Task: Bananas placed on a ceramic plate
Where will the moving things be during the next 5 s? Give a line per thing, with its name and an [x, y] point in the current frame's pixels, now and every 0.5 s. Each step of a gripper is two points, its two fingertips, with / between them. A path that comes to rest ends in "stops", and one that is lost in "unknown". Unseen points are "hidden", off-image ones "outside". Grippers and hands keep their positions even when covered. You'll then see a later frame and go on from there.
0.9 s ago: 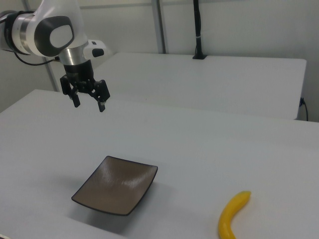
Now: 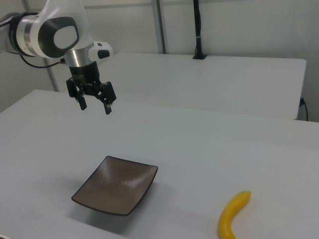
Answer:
yellow banana: [227, 218] [227, 218] [227, 218] [227, 218] [227, 218] [227, 218] [228, 218] [229, 217] [219, 212] [188, 198] [156, 185]
gripper: [108, 113]/[86, 109] [123, 113]/[101, 110] [161, 126]/[138, 122] [201, 150]/[176, 148] [230, 176]/[201, 177] [240, 199]/[210, 200] [237, 212]/[212, 212] [232, 215]/[222, 215] [231, 207]/[221, 208] [195, 187]/[186, 186] [153, 168]/[145, 167]

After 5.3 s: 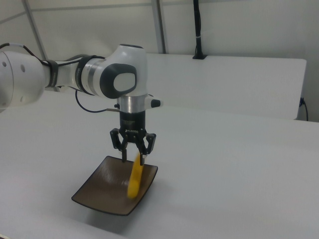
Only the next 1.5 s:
yellow banana: [136, 176] [125, 179] [120, 181] [121, 182]
gripper: [142, 165]/[126, 162] [144, 161]/[119, 156] [141, 127]/[120, 122] [110, 108]/[89, 104]

